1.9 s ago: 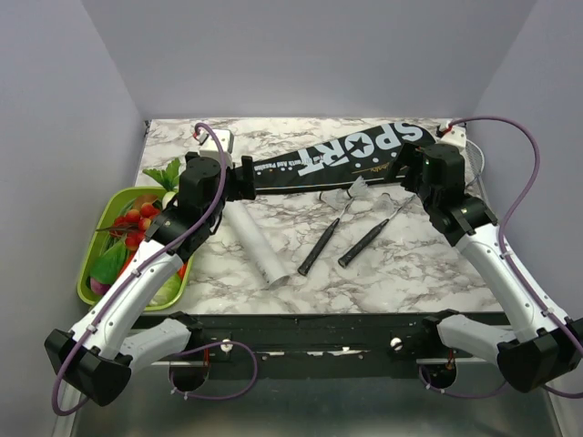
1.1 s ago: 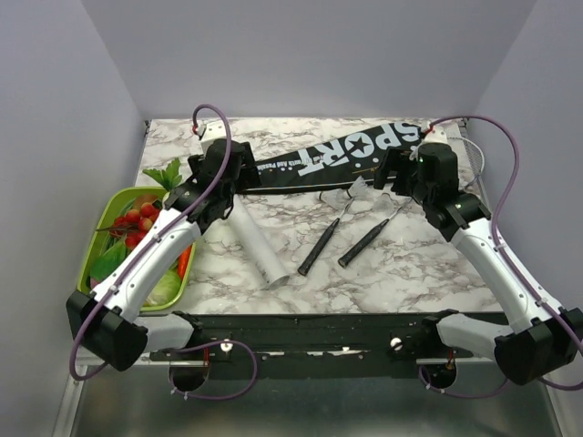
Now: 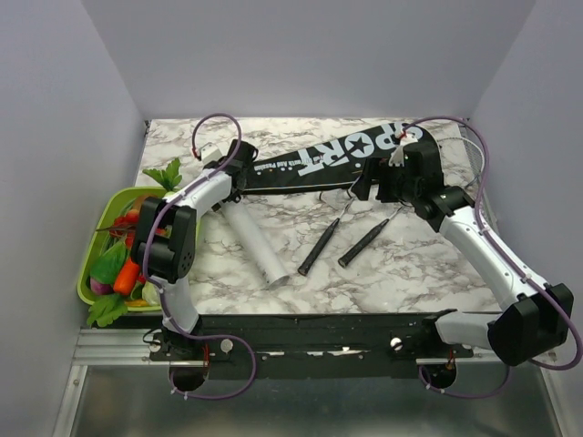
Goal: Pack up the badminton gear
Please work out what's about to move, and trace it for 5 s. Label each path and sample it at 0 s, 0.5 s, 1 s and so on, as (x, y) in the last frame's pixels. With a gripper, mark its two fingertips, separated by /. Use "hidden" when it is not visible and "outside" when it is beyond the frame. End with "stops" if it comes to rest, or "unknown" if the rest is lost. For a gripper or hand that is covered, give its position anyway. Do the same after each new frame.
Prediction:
white shuttlecock tube: (254, 241) (251, 243) (254, 244) (257, 244) (260, 245) (255, 270) (255, 284) (257, 289) stops
clear plastic tube lid: hidden hidden hidden hidden (300, 178) (309, 218) (318, 243) (322, 252) stops
robot's left gripper: (216, 203)/(237, 186) (219, 204)/(241, 190) (221, 209)/(239, 198) (226, 179)/(248, 174) (273, 200)/(293, 212) (284, 240)/(298, 260) (293, 255)/(303, 278) (295, 260)/(304, 284) stops
robot's right gripper: (353, 188)/(380, 188) (349, 192)/(375, 192) (347, 193)/(373, 193) (353, 188)/(379, 187) (367, 206)/(392, 203) (364, 238)/(384, 232) (354, 246)/(364, 238) (341, 243)/(346, 237) (326, 253)/(328, 249) (317, 260)/(318, 259) (316, 260)/(316, 260)

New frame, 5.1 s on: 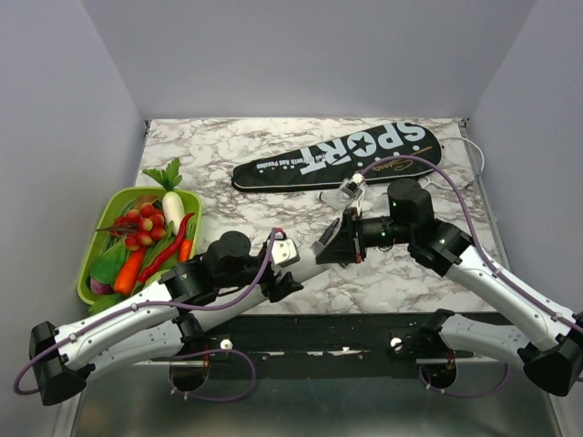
clear plastic tube lid: (322, 254) (327, 246) (374, 229) (401, 246) (401, 248) (401, 248) (401, 248) (401, 248) (401, 248) hidden hidden
white shuttlecock: (383, 202) (383, 202) hidden (383, 202) (383, 202) (383, 202) (383, 202) (387, 200) (392, 187) (379, 200) (353, 231)
robot's right gripper: (317, 260)/(317, 260) (326, 249)/(326, 249) (384, 225)/(384, 225) (396, 241)/(405, 248) (389, 204)/(401, 216) (377, 198)/(385, 214) (379, 193)/(385, 205) (387, 186)/(390, 193) (391, 190)/(391, 190) (367, 186)/(367, 186) (353, 237)/(353, 237)

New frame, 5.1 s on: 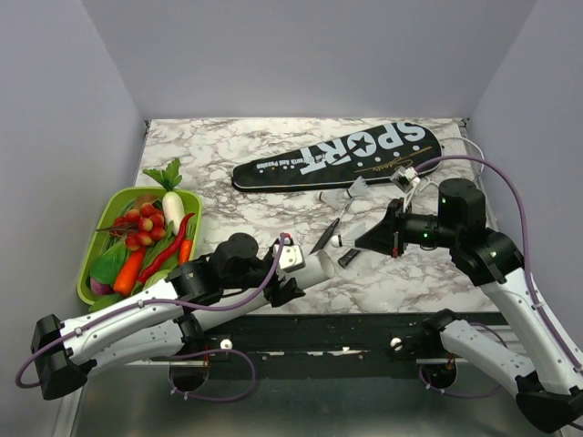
white shuttlecock: (348, 238) (340, 259) (323, 263) hidden hidden hidden hidden hidden hidden hidden hidden
robot's right gripper: (355, 242)/(355, 242) (348, 258)/(348, 258) (328, 266)/(328, 266) (308, 274)/(308, 274) (314, 271)/(318, 265) (338, 219)/(349, 215) (363, 187)/(378, 192) (358, 172)/(368, 174) (354, 177)/(360, 178) (355, 184)/(355, 184) (367, 181)/(367, 181)

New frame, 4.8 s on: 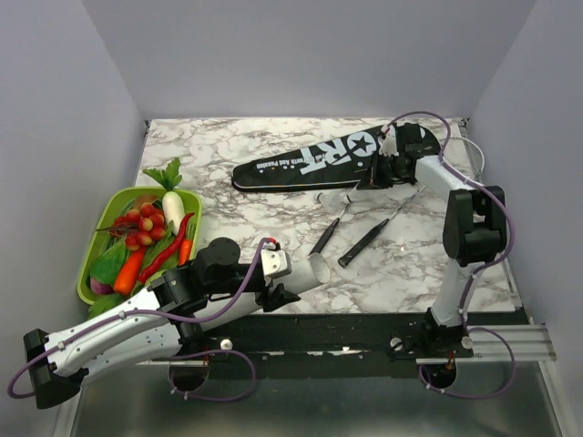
white shuttlecock: (357, 194) (355, 207) (349, 237) (343, 262) hidden hidden hidden hidden hidden hidden hidden
robot's right gripper: (358, 188)/(358, 188) (363, 184)/(363, 184) (362, 238)/(362, 238) (338, 264)/(338, 264) (315, 265)/(315, 265) (298, 279)/(298, 279) (329, 256)/(341, 246) (350, 207)/(367, 212) (351, 191)/(361, 199) (336, 182)/(343, 189) (336, 185)/(336, 185)

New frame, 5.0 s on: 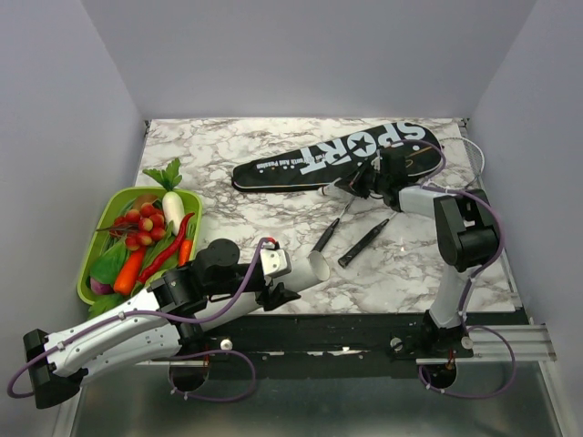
white shuttlecock: (332, 189) (342, 176) (343, 217) (344, 258) hidden hidden hidden hidden hidden hidden hidden
robot's right gripper: (336, 185)/(336, 185) (349, 172)/(349, 172) (370, 203)/(370, 203) (360, 253)/(360, 253) (331, 260)/(331, 260) (301, 275)/(301, 275) (311, 266)/(318, 259) (366, 226)/(386, 230) (388, 242)/(406, 251) (393, 246)/(402, 251) (397, 249)/(398, 250)

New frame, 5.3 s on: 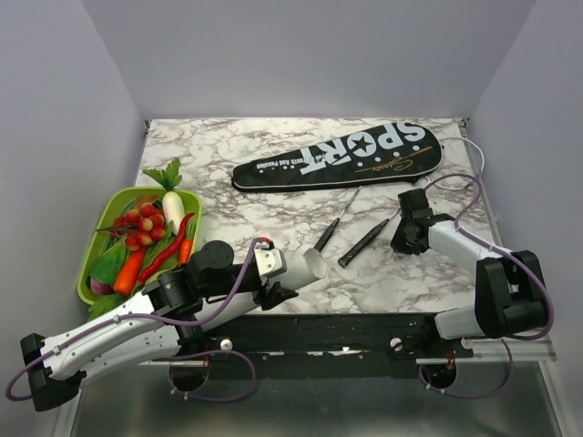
white shuttlecock tube: (256, 293) (256, 294) (260, 296) (260, 298) (259, 298) (259, 298) (258, 298) (258, 298) (258, 297) (267, 253) (276, 208)
clear plastic tube lid: (401, 248) (393, 245) (364, 238) (337, 258) (327, 271) (324, 271) (322, 271) (322, 271) (322, 269) (326, 215) (329, 160)
robot's left gripper: (293, 267)/(299, 294) (294, 268)/(300, 294) (300, 273)/(305, 300) (302, 276)/(306, 303) (301, 276)/(305, 302) (301, 275)/(305, 302) (300, 275)/(304, 302) (300, 276)/(303, 303) (297, 276)/(302, 303) (308, 239)/(318, 264) (300, 136)/(315, 158)
robot's right gripper: (397, 249)/(397, 249) (389, 238)/(389, 238) (358, 233)/(358, 233) (333, 261)/(333, 261) (326, 273)/(326, 273) (322, 278)/(322, 278) (320, 278)/(320, 278) (317, 281)/(317, 277) (314, 270)/(316, 265) (379, 221)/(384, 214) (362, 229)/(372, 226)

